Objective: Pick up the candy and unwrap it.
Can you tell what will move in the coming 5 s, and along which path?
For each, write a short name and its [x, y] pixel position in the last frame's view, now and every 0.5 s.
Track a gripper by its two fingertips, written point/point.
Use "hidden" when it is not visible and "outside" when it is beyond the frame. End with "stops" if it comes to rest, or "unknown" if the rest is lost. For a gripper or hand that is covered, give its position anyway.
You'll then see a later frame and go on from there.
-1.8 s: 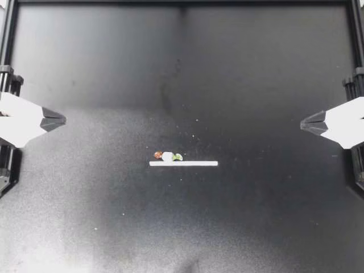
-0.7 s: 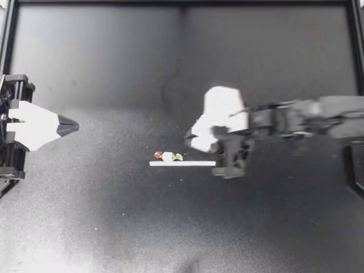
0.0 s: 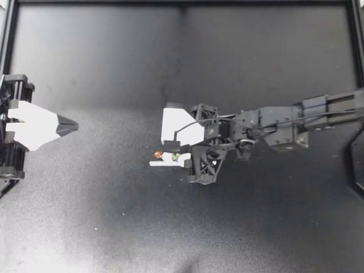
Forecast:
wrapped candy: [168, 156] [168, 156] [166, 165] [173, 155] [182, 140] [183, 135] [178, 131] [175, 128] [174, 125] [173, 123] [172, 121]
robot's left gripper: [68, 125]/[68, 126] [68, 126]/[68, 127] [68, 126]/[68, 128] [79, 126]/[79, 128] [103, 120]/[103, 133] [134, 111]/[134, 144] [148, 113]/[148, 145] [156, 114]/[156, 143] [156, 122]/[156, 123] [146, 120]/[146, 120] [150, 118]/[150, 118]
robot's right gripper: [179, 163]/[181, 136] [180, 165]/[182, 139] [181, 158]/[181, 156] [178, 152]/[178, 151] [201, 134]/[201, 133] [201, 134]/[202, 134] [196, 126]/[196, 125] [192, 126]/[193, 126] [192, 125]/[192, 124] [199, 119]/[200, 118] [198, 115]/[198, 114]

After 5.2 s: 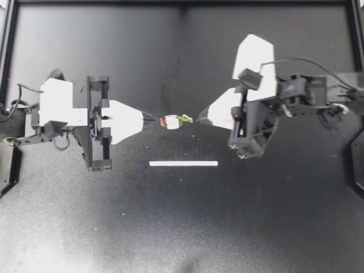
wrapped candy: [173, 121] [173, 119] [173, 119] [173, 123] [176, 121] [175, 122] [175, 121] [177, 113] [175, 98] [168, 80] [167, 84]
robot's left gripper: [148, 120]/[148, 120] [148, 119]/[148, 119] [149, 118]/[149, 118] [147, 120]/[147, 120] [155, 120]/[155, 120] [154, 120]/[154, 120] [151, 122]/[151, 122] [151, 116]/[151, 116] [154, 102]/[154, 102] [146, 84]/[146, 84] [148, 88]/[148, 88]
robot's right gripper: [205, 115]/[205, 115] [201, 134]/[203, 99] [191, 135]/[192, 104] [197, 118]/[197, 116] [194, 117]/[194, 117] [197, 115]/[197, 115] [195, 126]/[197, 110] [207, 141]/[205, 101] [192, 111]/[197, 73] [187, 108]/[193, 72] [176, 106]/[182, 70]

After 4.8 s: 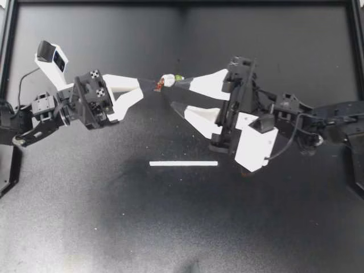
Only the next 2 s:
wrapped candy: [168, 81] [166, 88] [164, 96] [163, 103] [163, 107]
robot's left gripper: [147, 86]/[147, 86] [149, 90]/[149, 90] [150, 92]/[150, 92] [142, 99]/[142, 99] [144, 99]/[144, 99]
robot's right gripper: [178, 109]/[184, 74] [173, 102]/[179, 66] [175, 92]/[176, 82] [177, 106]/[177, 100] [178, 116]/[178, 110]

